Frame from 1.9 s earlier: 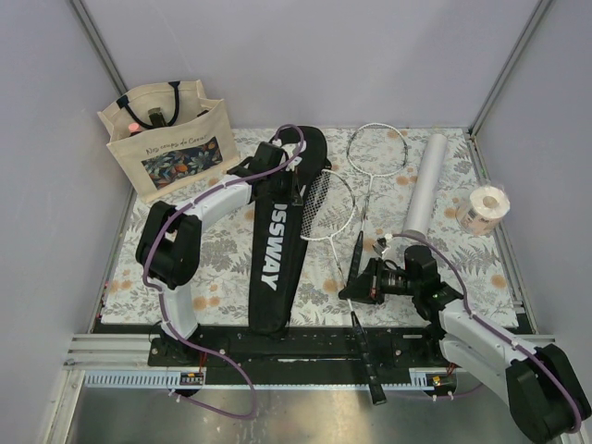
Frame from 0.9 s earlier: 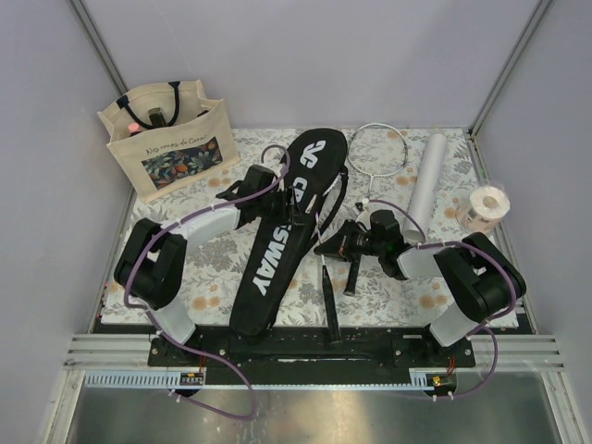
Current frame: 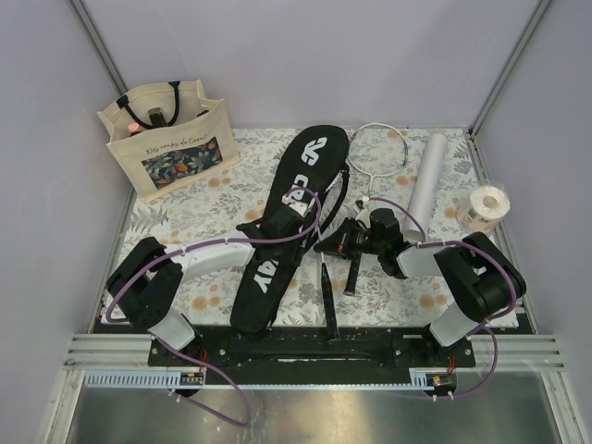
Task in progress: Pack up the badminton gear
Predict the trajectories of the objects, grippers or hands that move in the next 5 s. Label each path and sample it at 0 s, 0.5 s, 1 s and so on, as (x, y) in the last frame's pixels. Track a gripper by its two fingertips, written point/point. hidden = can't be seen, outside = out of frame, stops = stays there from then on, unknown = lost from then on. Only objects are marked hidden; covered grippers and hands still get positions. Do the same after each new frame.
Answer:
white badminton racket B: (366, 204) (366, 204) (366, 204) (366, 204) (366, 204) (366, 204) (366, 204) (366, 204) (366, 205) (372, 211) (371, 230)
robot's left gripper: (286, 254)/(300, 258) (294, 256)/(294, 256) (307, 256)/(307, 256) (311, 247)/(311, 247) (303, 254)/(306, 254) (297, 264)/(297, 264) (295, 255)/(295, 255) (300, 237)/(300, 237) (301, 237)/(301, 237) (299, 234)/(299, 234) (301, 229)/(301, 229)
robot's right gripper: (315, 247)/(315, 247) (315, 247)/(315, 247) (307, 238)/(307, 238) (301, 233)/(301, 233) (293, 232)/(298, 235) (309, 235)/(321, 239) (350, 213)/(364, 219) (355, 217)/(369, 222) (361, 221)/(363, 221) (371, 223)/(371, 223) (371, 250)/(371, 250)

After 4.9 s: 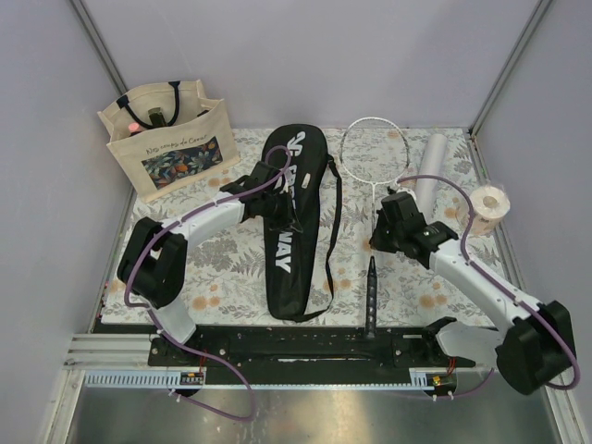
black racket bag: (293, 215) (293, 214) (294, 213) (293, 215) (291, 225) (291, 225) (286, 224) stops
white badminton racket B: (373, 222) (363, 263) (347, 260) (328, 249) (309, 235) (304, 229) (301, 225) stops
robot's left gripper: (300, 230)/(300, 230) (302, 228)/(302, 228) (303, 227)/(303, 227) (305, 231)/(305, 231) (304, 245)/(304, 245) (303, 246)/(303, 246) (287, 252)/(296, 248) (282, 276)/(294, 275) (283, 284)/(294, 284) (291, 284)/(291, 284) (294, 281)/(294, 281)
robot's right gripper: (373, 242)/(373, 242) (366, 282)/(366, 282) (350, 278)/(350, 278) (333, 269)/(333, 269) (311, 244)/(311, 244) (304, 233)/(304, 233) (300, 231)/(300, 231) stops

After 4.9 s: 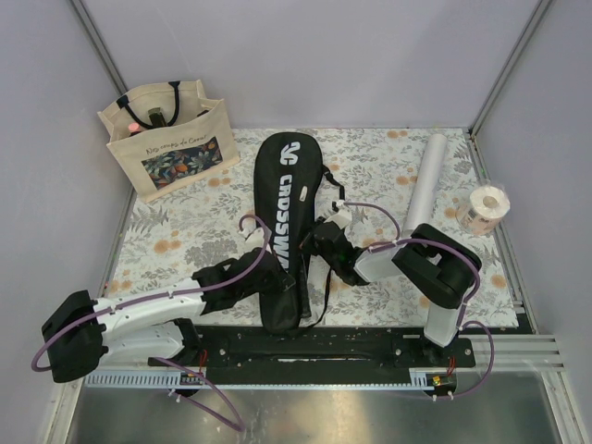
robot's left gripper: (293, 281)/(293, 281) (298, 282)/(298, 282) (297, 287)/(297, 287) (296, 287)/(296, 287) (296, 287)/(296, 287) (298, 287)/(298, 287) (298, 286)/(299, 286) (292, 290)/(301, 287) (295, 292)/(303, 290) (282, 289)/(294, 287) (274, 281)/(291, 282)
robot's right gripper: (298, 232)/(298, 232) (297, 232)/(299, 233) (296, 242)/(307, 244) (307, 284)/(317, 284) (301, 290)/(307, 291) (294, 290)/(297, 291) (291, 288)/(296, 290) (309, 269)/(322, 272) (312, 237)/(328, 240) (306, 252)/(318, 254) (307, 253)/(307, 253)

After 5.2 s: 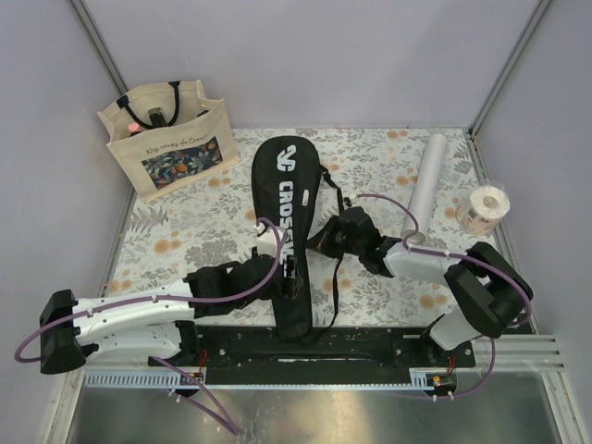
black racket bag: (289, 228) (287, 230) (288, 233) (288, 234) (280, 231) (278, 231) (274, 232) (272, 232) (271, 232) (267, 234) (264, 235)
robot's left gripper: (281, 274)/(300, 280) (289, 280)/(313, 289) (291, 283)/(292, 283) (286, 281)/(286, 281) (268, 276)/(268, 276) (265, 274)/(265, 274) (261, 275)/(261, 275) (259, 275)/(259, 275) (255, 274)/(255, 274) (245, 277)/(245, 277) (242, 275)/(242, 275)
robot's right gripper: (305, 244)/(305, 244) (300, 246)/(300, 246) (299, 246)/(299, 246) (318, 206)/(326, 207) (331, 193)/(340, 188) (322, 195)/(329, 191) (334, 181)/(341, 177) (319, 196)/(334, 191) (317, 196)/(328, 196) (333, 187)/(333, 187) (327, 184)/(329, 185)

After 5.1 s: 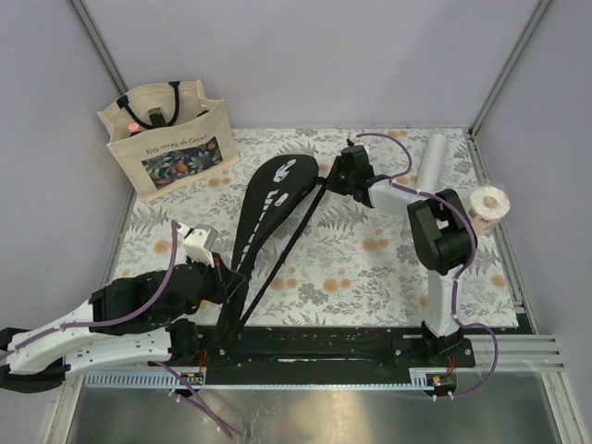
black racket bag: (264, 235) (264, 235) (265, 234) (266, 234) (267, 234) (273, 230) (282, 229) (283, 231) (281, 231) (275, 231) (267, 231)
robot's left gripper: (243, 275)/(243, 275) (246, 276)/(246, 276) (246, 273)/(246, 273) (247, 273)/(247, 273) (249, 272)/(249, 272) (251, 272)/(251, 272) (258, 281)/(258, 281) (263, 281)/(263, 281) (258, 277)/(258, 277) (253, 271)/(253, 271) (245, 266)/(245, 266)
robot's right gripper: (325, 184)/(329, 185) (328, 185)/(337, 184) (316, 192)/(328, 187) (312, 213)/(325, 214) (307, 215)/(316, 220) (307, 206)/(307, 206) (280, 166)/(282, 167) (286, 181)/(299, 184) (309, 182)/(323, 183) (335, 202)/(345, 193) (335, 192)/(344, 180)

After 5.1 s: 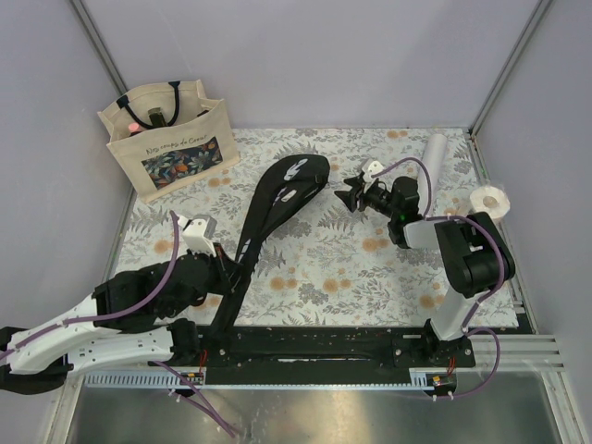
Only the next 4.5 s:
black racket bag: (266, 231) (266, 231) (266, 231) (264, 231) (263, 231) (272, 226) (287, 218) (300, 218) stops
robot's left gripper: (244, 266)/(244, 266) (243, 265)/(243, 265) (243, 264)/(243, 264) (242, 264)/(242, 264) (241, 264)/(241, 264) (250, 261)/(250, 261) (268, 257)/(268, 257) (271, 253)/(285, 256) (272, 263)/(289, 273) (283, 264)/(292, 271)
robot's right gripper: (335, 192)/(344, 180) (331, 186)/(339, 171) (324, 192)/(330, 181) (321, 183)/(323, 180) (320, 182)/(320, 182) (308, 193)/(308, 193) (300, 231)/(300, 231) (297, 246)/(297, 246) stops

